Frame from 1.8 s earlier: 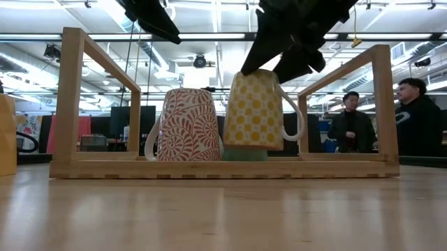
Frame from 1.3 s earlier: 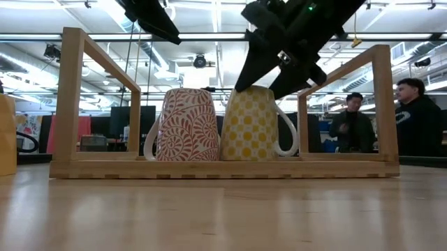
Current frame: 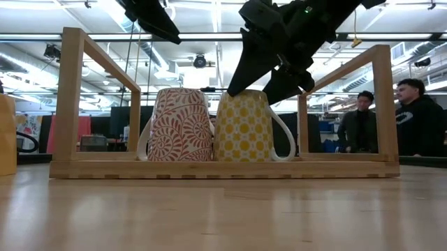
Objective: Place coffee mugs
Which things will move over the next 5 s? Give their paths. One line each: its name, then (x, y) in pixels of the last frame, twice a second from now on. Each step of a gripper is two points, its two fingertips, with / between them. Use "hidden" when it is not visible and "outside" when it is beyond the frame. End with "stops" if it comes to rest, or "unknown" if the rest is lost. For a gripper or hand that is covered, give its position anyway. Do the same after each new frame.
robot's left gripper: (180, 43)/(179, 35) (180, 43)/(179, 35) (181, 42)/(179, 35) (181, 42)/(179, 35) (180, 42)/(179, 35) (180, 42)/(179, 35) (180, 42)/(179, 35) (177, 39)/(175, 31) (141, 20)/outside (55, 42)/(46, 12) (26, 45)/(23, 16)
robot's right gripper: (230, 96)/(253, 111) (230, 97)/(253, 111) (230, 97)/(252, 111) (231, 98)/(251, 112) (230, 97)/(251, 112) (228, 97)/(252, 113) (231, 85)/(250, 103) (232, 61)/(248, 81) stops

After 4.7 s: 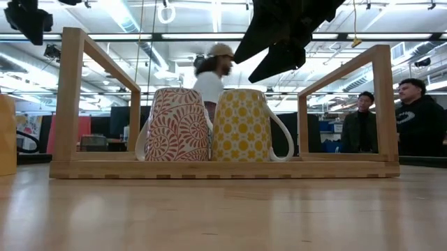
robot's left gripper: (39, 43)/(33, 12) (13, 48)/(9, 19) outside outside outside outside outside outside outside outside (7, 87)/outside

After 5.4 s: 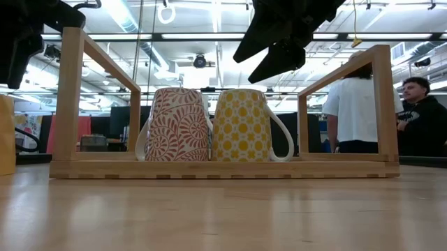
robot's left gripper: (13, 88)/(0, 83) (6, 101)/outside (6, 100)/outside (5, 91)/outside outside outside (5, 94)/outside outside outside outside outside

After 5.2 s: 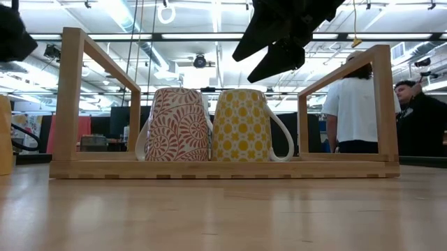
plain yellow mug: (2, 135) (5, 135) (7, 132) (8, 124) (19, 66) (46, 33) (105, 18) (143, 33) (153, 66) (163, 98) (149, 105)
wooden rack with handles: (223, 132) (223, 132) (223, 132) (223, 132) (223, 132) (223, 132) (223, 132) (223, 132) (223, 132) (223, 132) (209, 132)
robot's left gripper: outside outside outside outside outside outside (73, 3)/outside (129, 25)/(132, 23) (143, 63)/(146, 62) (144, 92)/(146, 92) (127, 96)/(129, 96)

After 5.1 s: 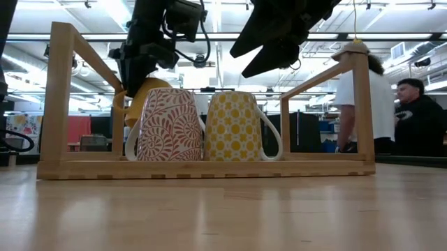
plain yellow mug: (147, 106) (148, 109) (148, 111) (148, 111) (148, 111) (145, 120) (142, 135) stops
robot's left gripper: (127, 96)/(129, 96) (130, 98)/(132, 99) (129, 103)/(132, 104) (127, 102)/(131, 103) (126, 101)/(130, 102) (124, 112)/(128, 113) (122, 125)/(127, 127) (120, 125)/(129, 129) (122, 115)/(136, 121) (151, 85)/(164, 87) (179, 17)/(195, 9)
robot's right gripper: (232, 57)/(244, 76) (232, 57)/(244, 76) (232, 57)/(244, 77) (239, 41)/(244, 59) (244, 34)/(243, 43) (242, 46)/(241, 47) stops

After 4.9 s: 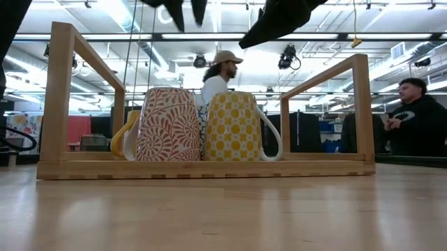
yellow dotted mug: (236, 130) (236, 130) (236, 130) (236, 130) (236, 130) (236, 130) (236, 130) (236, 130) (236, 130) (242, 130) (248, 130)
red leaf-patterned mug: (167, 128) (167, 128) (167, 128) (167, 128) (167, 128) (167, 128) (167, 128) (167, 128) (170, 129) (176, 130) (183, 130)
robot's left gripper: (179, 33)/(195, 27) outside outside outside stops
robot's right gripper: (240, 47)/(240, 46) (243, 51)/(242, 49) (242, 49)/(241, 48) (226, 15)/(226, 28) outside outside/(172, 9) (145, 65)/(151, 80) (154, 87)/(161, 94) (165, 96)/(170, 102) (164, 97)/(176, 105) (176, 103)/(192, 109)

